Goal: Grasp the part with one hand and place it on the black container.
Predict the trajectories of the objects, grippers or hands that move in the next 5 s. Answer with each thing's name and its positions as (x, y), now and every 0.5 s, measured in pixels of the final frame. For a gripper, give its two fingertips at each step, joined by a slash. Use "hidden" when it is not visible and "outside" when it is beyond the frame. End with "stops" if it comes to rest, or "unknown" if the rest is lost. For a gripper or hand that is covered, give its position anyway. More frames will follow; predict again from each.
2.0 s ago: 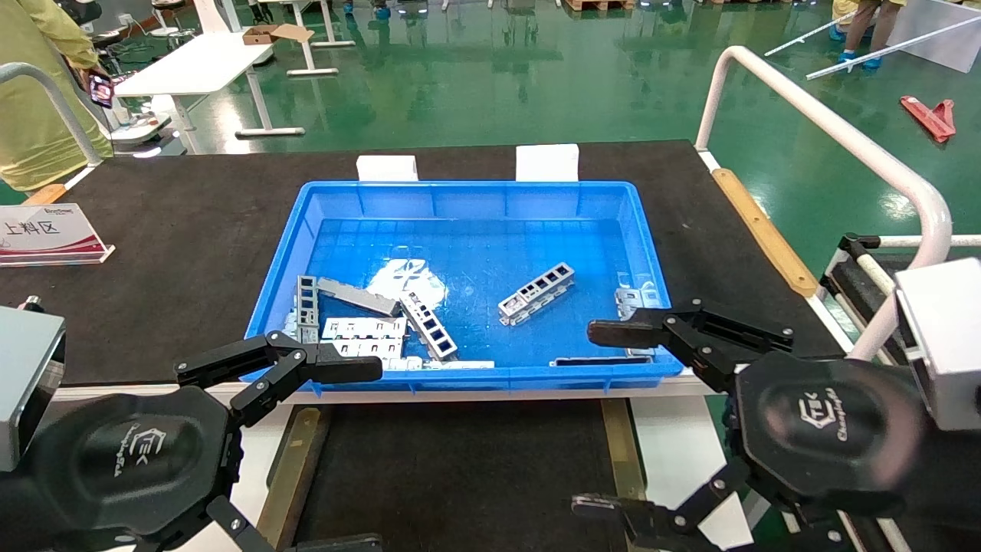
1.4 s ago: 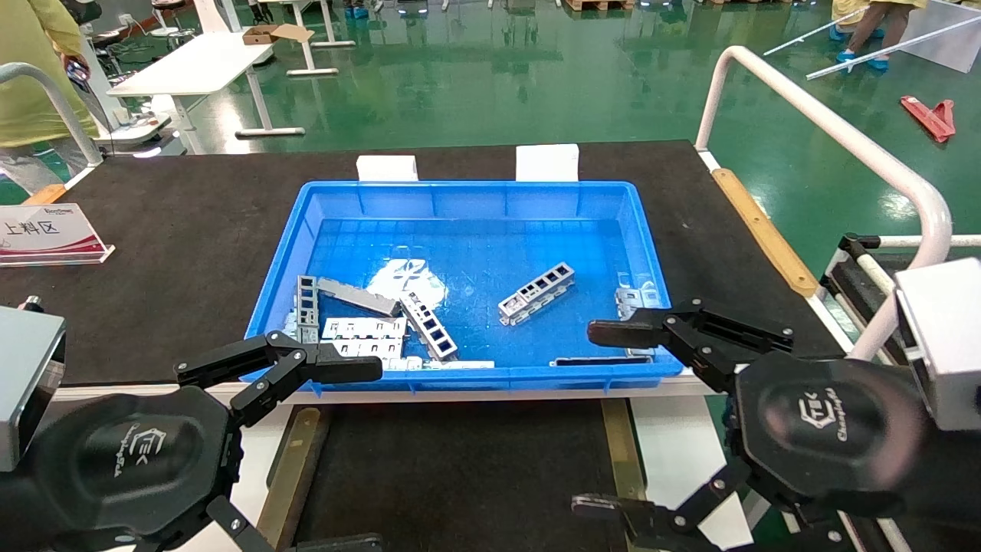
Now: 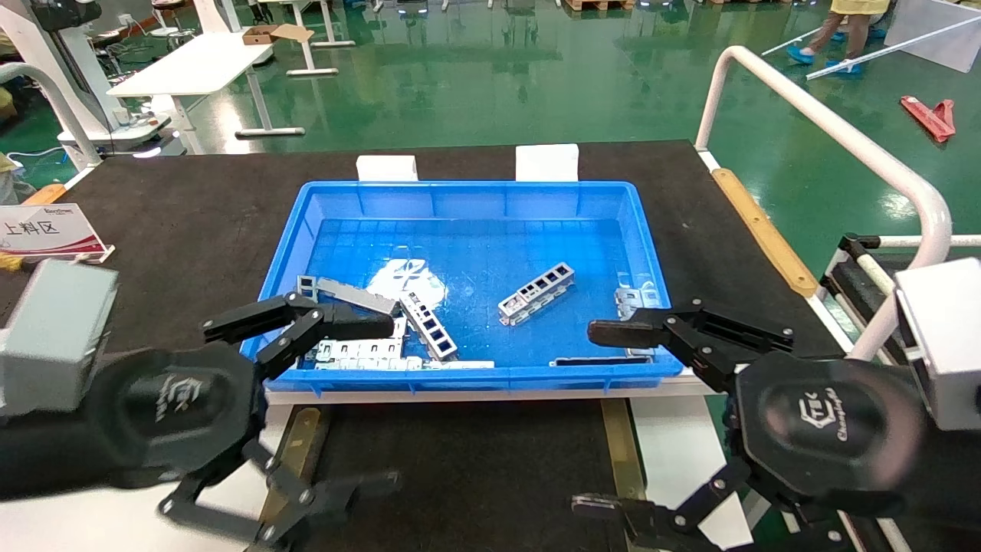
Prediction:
grey slotted metal bracket: (537, 293) (537, 293) (537, 293) (537, 293) (537, 293) (537, 293) (537, 293) (536, 292) (534, 289) (531, 280) (556, 239)
robot's left gripper: (348, 467)/(352, 336) (440, 377)/(427, 284) (506, 319)/(482, 252) (545, 287)/(512, 236) (533, 284)/(498, 240) (536, 301)/(499, 260) (527, 319)/(491, 281) (521, 319)/(487, 285) (521, 310)/(497, 288) (516, 289)/(505, 280) (531, 253)/(523, 246)
robot's right gripper: (595, 482)/(602, 349) (595, 482)/(602, 349) (595, 482)/(602, 349) (595, 482)/(602, 349) (595, 482)/(602, 349) (595, 482)/(602, 349) (595, 482)/(602, 349) (591, 475)/(598, 353) (578, 451)/(585, 369) (572, 422)/(575, 392) (572, 410)/(572, 403)

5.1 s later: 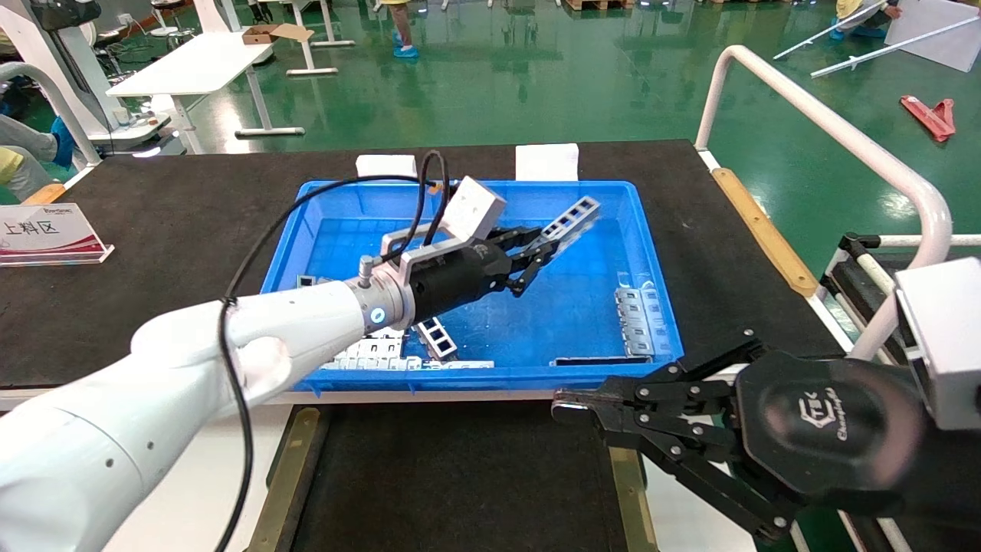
grey slotted metal bracket: (563, 230) (625, 281) (609, 363) (579, 500) (528, 509) (503, 489) (489, 466) (488, 463) (489, 469) (492, 474) (498, 475)
robot's left gripper: (539, 249)/(531, 242) (570, 288)/(563, 276) (550, 377)/(545, 364) (531, 499)/(524, 485) (499, 524)/(490, 515) (477, 497)/(468, 494) (467, 477)/(459, 478) (469, 475)/(461, 478) (469, 481)/(461, 484) (469, 481)/(457, 486) (491, 474)/(464, 477)
robot's right gripper: (572, 410)/(572, 403) (572, 410)/(572, 403) (572, 410)/(572, 403) (572, 410)/(572, 403) (572, 410)/(572, 403) (572, 410)/(572, 403) (572, 410)/(572, 403) (572, 410)/(572, 403) (572, 410)/(572, 403) (572, 418)/(574, 395) (577, 446)/(583, 372)

